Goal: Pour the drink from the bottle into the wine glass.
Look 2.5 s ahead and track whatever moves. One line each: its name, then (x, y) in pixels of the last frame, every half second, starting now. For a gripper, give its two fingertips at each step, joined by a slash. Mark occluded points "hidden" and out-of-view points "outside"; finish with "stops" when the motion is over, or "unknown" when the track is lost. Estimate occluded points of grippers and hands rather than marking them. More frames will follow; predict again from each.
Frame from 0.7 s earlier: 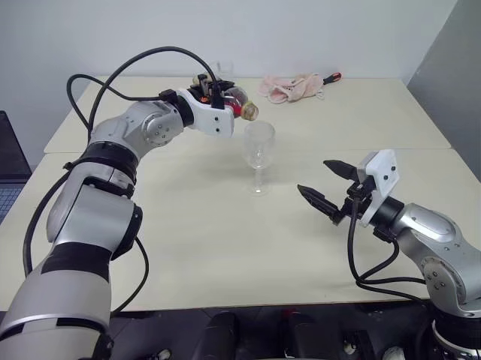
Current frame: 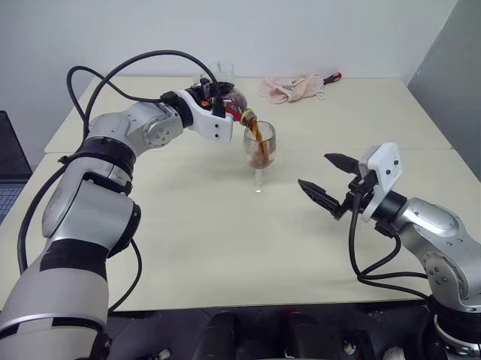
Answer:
plastic bottle with red label: (223, 97) (221, 96) (208, 102) (195, 111) (154, 153) (148, 163)
left gripper: (234, 85)/(223, 106) (232, 81)/(221, 103) (221, 94)/(203, 105) (209, 113)/(182, 109) (171, 150)/(140, 154) (174, 168)/(138, 169)
right gripper: (324, 155)/(298, 179) (325, 155)/(298, 178) (319, 149)/(293, 174) (313, 142)/(287, 169) (273, 136)/(250, 175) (265, 158)/(228, 193)

